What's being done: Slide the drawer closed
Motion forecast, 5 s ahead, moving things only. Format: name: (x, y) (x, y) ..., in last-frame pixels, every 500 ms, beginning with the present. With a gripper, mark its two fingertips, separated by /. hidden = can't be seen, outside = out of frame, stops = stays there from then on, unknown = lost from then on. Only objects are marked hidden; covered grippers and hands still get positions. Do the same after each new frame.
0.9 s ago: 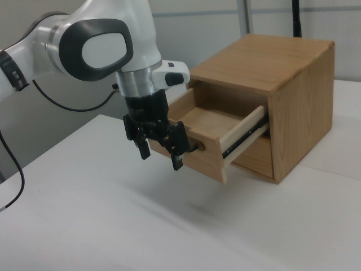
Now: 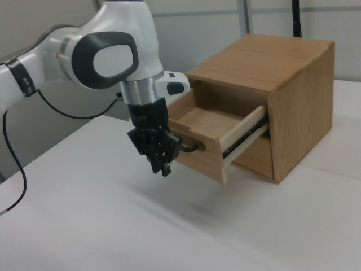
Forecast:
wooden drawer with black handle: (206, 130) (208, 129) (210, 128) (219, 121) (233, 111) (243, 105) (249, 100) (253, 97) stops
gripper: (168, 174)/(158, 171) (173, 172)/(173, 172) (184, 167)/(184, 167) (197, 155)/(196, 155) (211, 144)/(211, 144) (223, 124)/(223, 124) (230, 116)/(230, 116) (232, 115)/(232, 115) (228, 129)/(228, 129) (207, 154)/(204, 153) (184, 157)/(167, 149)

